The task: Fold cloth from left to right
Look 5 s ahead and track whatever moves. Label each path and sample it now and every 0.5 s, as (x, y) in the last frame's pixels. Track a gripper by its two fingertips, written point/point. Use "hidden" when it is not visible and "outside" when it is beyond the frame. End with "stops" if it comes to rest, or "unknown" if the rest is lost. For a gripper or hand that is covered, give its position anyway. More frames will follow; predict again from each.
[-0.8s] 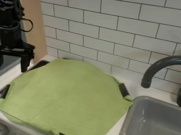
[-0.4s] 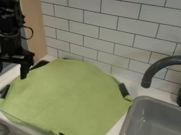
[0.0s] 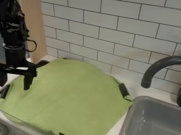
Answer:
green cloth: (67, 99) (67, 99) (67, 99) (66, 99) (66, 99) (66, 98) (69, 98) (76, 100) (80, 100) (82, 100) (82, 101)
black robot gripper: (1, 87)/(26, 90) (2, 89)/(23, 92) (3, 92)/(19, 93) (3, 94)/(15, 95) (5, 95)/(12, 95) (7, 90)/(13, 89) (17, 84)/(22, 83) (39, 78)/(44, 77) (58, 84)/(63, 84) (66, 88)/(72, 88) (65, 89)/(76, 90)

